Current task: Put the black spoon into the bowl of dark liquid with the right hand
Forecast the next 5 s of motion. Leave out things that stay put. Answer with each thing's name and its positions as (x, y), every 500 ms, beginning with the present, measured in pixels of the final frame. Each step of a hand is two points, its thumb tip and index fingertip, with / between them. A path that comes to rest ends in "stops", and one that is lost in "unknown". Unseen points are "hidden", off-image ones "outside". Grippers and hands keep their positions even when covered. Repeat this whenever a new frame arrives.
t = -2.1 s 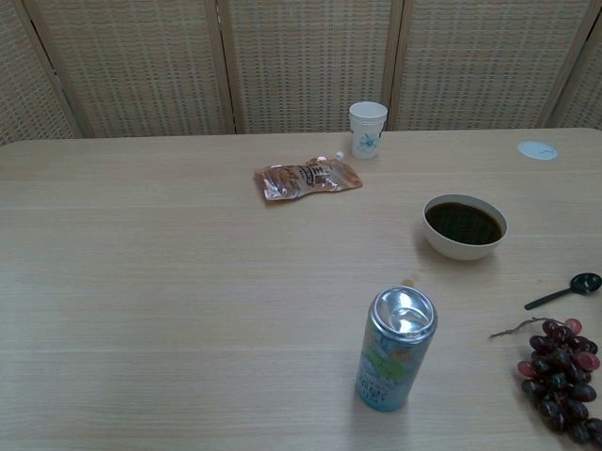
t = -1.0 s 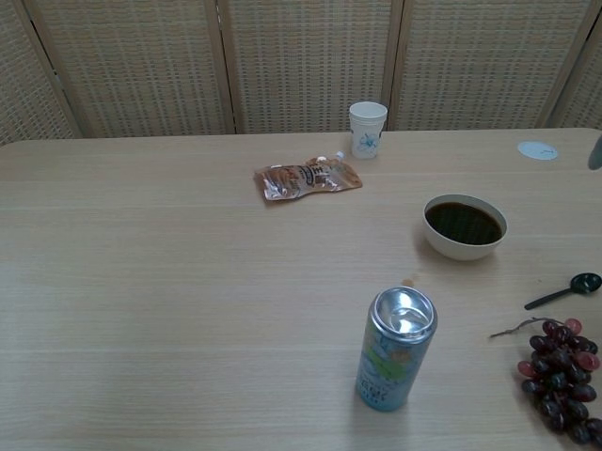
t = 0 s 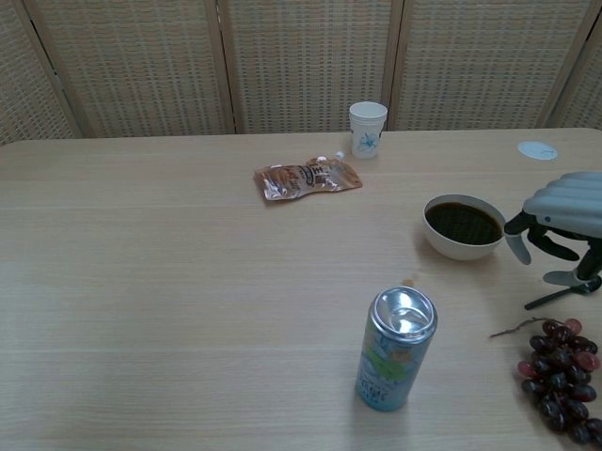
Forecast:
black spoon: (567, 290) (567, 290) (567, 290) (567, 290) (567, 290) (566, 290) (556, 280) (557, 277) (539, 246) (509, 210) (466, 203)
right robot hand: (544, 277)/(528, 264) (535, 294)/(520, 281) (529, 300)/(516, 288) (533, 303)/(525, 294) (540, 306)/(535, 301) (539, 304)/(533, 299) (538, 302)/(535, 301) (538, 298)/(535, 301) (520, 256)/(517, 258) (490, 204)/(486, 203) (448, 190)/(444, 191)

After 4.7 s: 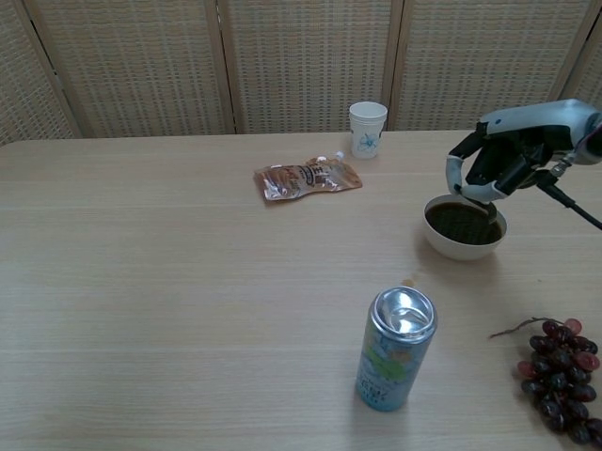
black spoon: (478, 204) (458, 202) (454, 207) (447, 214) (453, 227) (448, 220) (453, 222) (458, 217) (447, 212) (466, 225) (461, 213)
right robot hand: (460, 191)/(455, 193) (440, 189)/(436, 191) (435, 194)/(432, 195) (429, 201)/(426, 202) (437, 215)/(434, 217) (430, 208)/(427, 209) (434, 210)/(431, 211) (439, 205)/(436, 206) (428, 201)/(425, 202) (448, 215)/(444, 218) (441, 202)/(438, 202)

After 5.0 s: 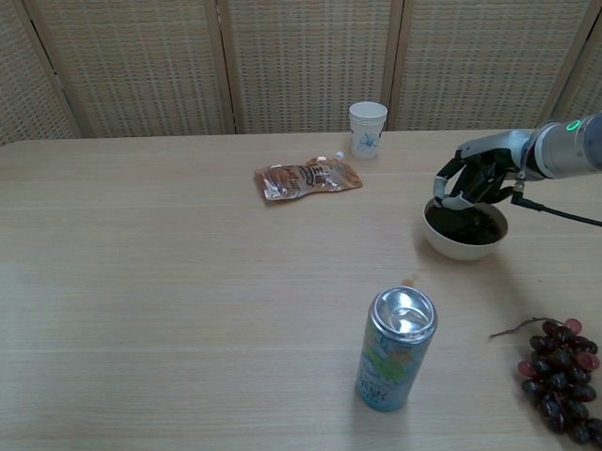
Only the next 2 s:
right robot hand: (441, 202)/(438, 202) (437, 211)/(434, 212) (448, 217)/(431, 197) (471, 192)/(452, 154) outside

